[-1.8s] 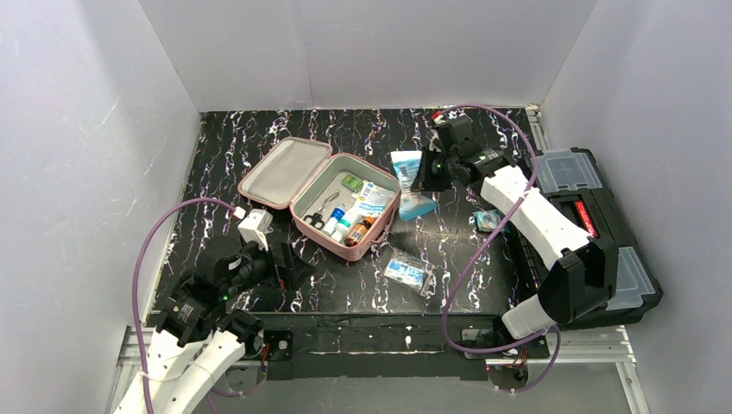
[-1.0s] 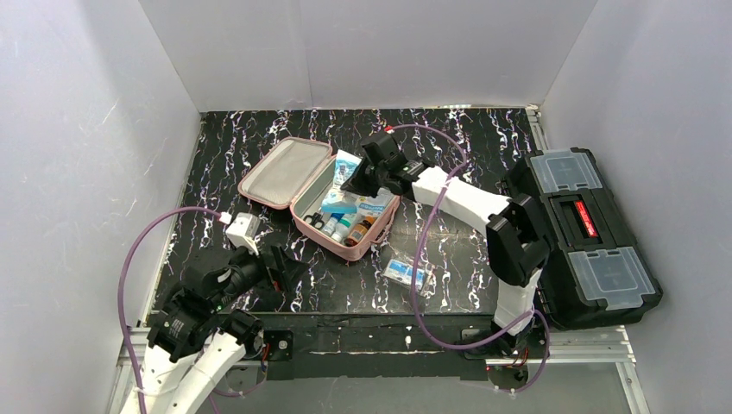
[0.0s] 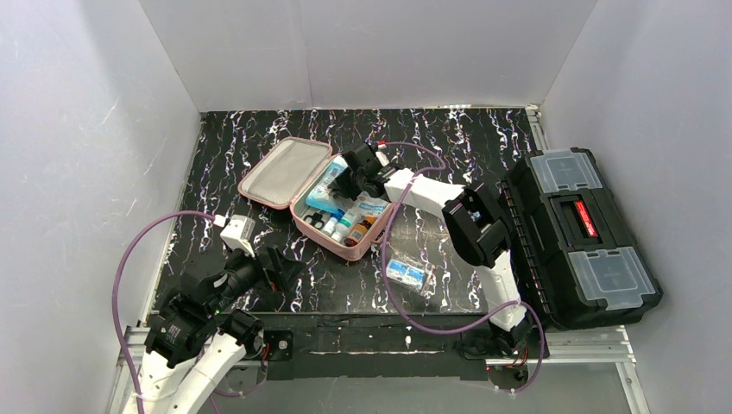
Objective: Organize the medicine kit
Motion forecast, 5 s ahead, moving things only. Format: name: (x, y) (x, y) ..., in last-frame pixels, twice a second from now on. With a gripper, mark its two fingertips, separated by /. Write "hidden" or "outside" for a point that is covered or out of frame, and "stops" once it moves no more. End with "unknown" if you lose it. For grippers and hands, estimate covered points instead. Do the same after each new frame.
small teal-edged packet: hidden hidden (488, 221) (488, 221) (488, 221) (488, 221) (488, 221) (485, 222) (461, 228) (444, 227) (433, 216)
robot's right gripper: (330, 184)/(333, 188) (328, 180)/(339, 190) (365, 175)/(384, 182) (428, 201)/(450, 204) (457, 209)/(482, 212) (464, 216)/(488, 219) (463, 218)/(487, 220) (461, 220)/(481, 221) (446, 221)/(452, 222) (433, 224)/(433, 224) (424, 213)/(424, 213)

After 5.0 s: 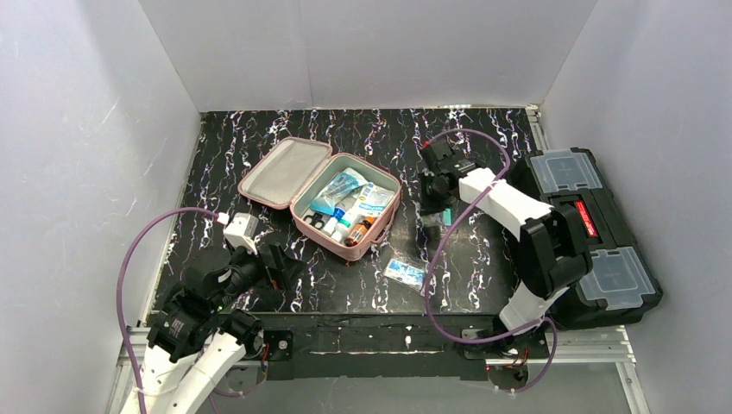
pink medicine case: (320, 196) (320, 196) (320, 196) (320, 196) (320, 196) (320, 196) (320, 196) (320, 196) (307, 204) (317, 205) (336, 196)
small teal-edged packet: (436, 218) (399, 189) (384, 202) (380, 200) (377, 201) (373, 198) (373, 198) (371, 198) (359, 193) (360, 184) (375, 168)
robot's right gripper: (423, 212)/(423, 212) (384, 185)/(384, 185) (369, 205)/(369, 205) (363, 205)/(366, 203) (362, 200)/(373, 194) (376, 214)/(396, 212) (361, 218)/(380, 220) (362, 221)/(382, 225) (375, 215)/(379, 216) (387, 193)/(389, 192) (407, 169)/(409, 168)

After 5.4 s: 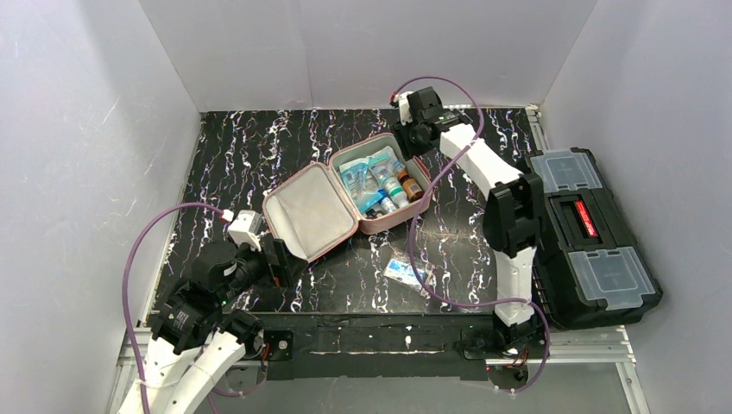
pink medicine case: (348, 197) (348, 197) (348, 197) (348, 197) (348, 197) (348, 202) (352, 224) stops
large blue and white pouch: (360, 185) (360, 185) (360, 185) (360, 185) (360, 185) (358, 188) (347, 196) stops
small teal-edged packet: (383, 165) (383, 165) (383, 165) (383, 165) (383, 165) (378, 166) (356, 172) stops
robot's right gripper: (403, 155)/(419, 147) (380, 189)/(398, 187) (367, 224)/(384, 229) (364, 220)/(381, 232) (380, 205)/(396, 220) (395, 208)/(400, 212) (404, 198)/(406, 199) (402, 191)/(417, 198) (421, 234)/(440, 239) (427, 276)/(444, 282) (418, 271)/(434, 278)

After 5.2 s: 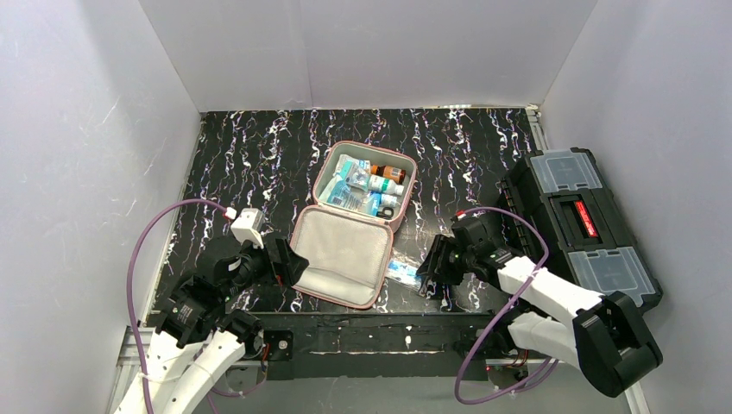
clear bag of blue wipes: (407, 272) (406, 272) (404, 271) (409, 274) (417, 273) (418, 261) (397, 238) (363, 221) (333, 221) (320, 226) (326, 234)
robot's left gripper: (278, 255)/(307, 261) (278, 255)/(308, 261) (279, 255)/(308, 261) (279, 255)/(309, 261) (291, 259)/(318, 267) (309, 262)/(327, 273) (326, 258)/(332, 270) (333, 247)/(327, 260) (332, 239)/(316, 254) (327, 242)/(308, 258) (325, 246)/(309, 258)
robot's right gripper: (418, 271)/(432, 277) (418, 271)/(426, 274) (416, 270)/(416, 270) (428, 273)/(428, 273) (427, 265)/(427, 265) (417, 251)/(417, 251) (396, 224)/(396, 224) (358, 208)/(358, 208) (323, 211)/(323, 211) (315, 218)/(315, 218) (332, 223)/(332, 223)

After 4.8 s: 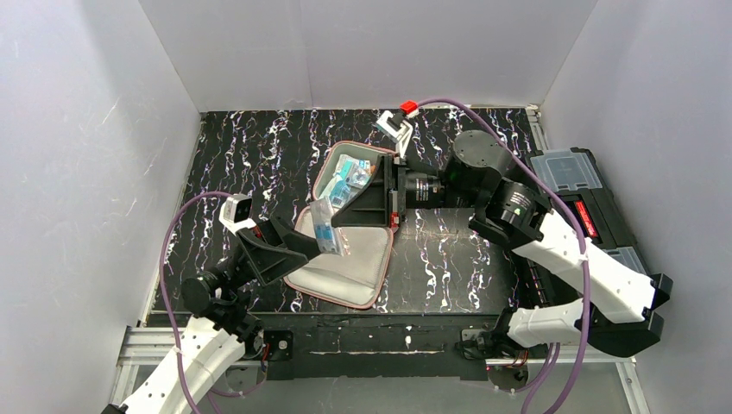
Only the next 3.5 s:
clear bag of blue wipes: (327, 229) (327, 239) (331, 243) (335, 247) (331, 265) (328, 278) stops
robot's left gripper: (325, 245)/(309, 259) (322, 247)/(310, 257) (319, 253)/(318, 255) (326, 256)/(326, 256) (326, 271)/(326, 270) (317, 294)/(317, 294) (322, 296)/(323, 295) (326, 283)/(326, 283)
robot's right gripper: (330, 219)/(330, 219) (336, 230)/(336, 230) (345, 230)/(345, 230) (370, 233)/(378, 228) (380, 246)/(397, 246) (383, 258)/(403, 262) (381, 255)/(400, 260) (374, 255)/(391, 262)

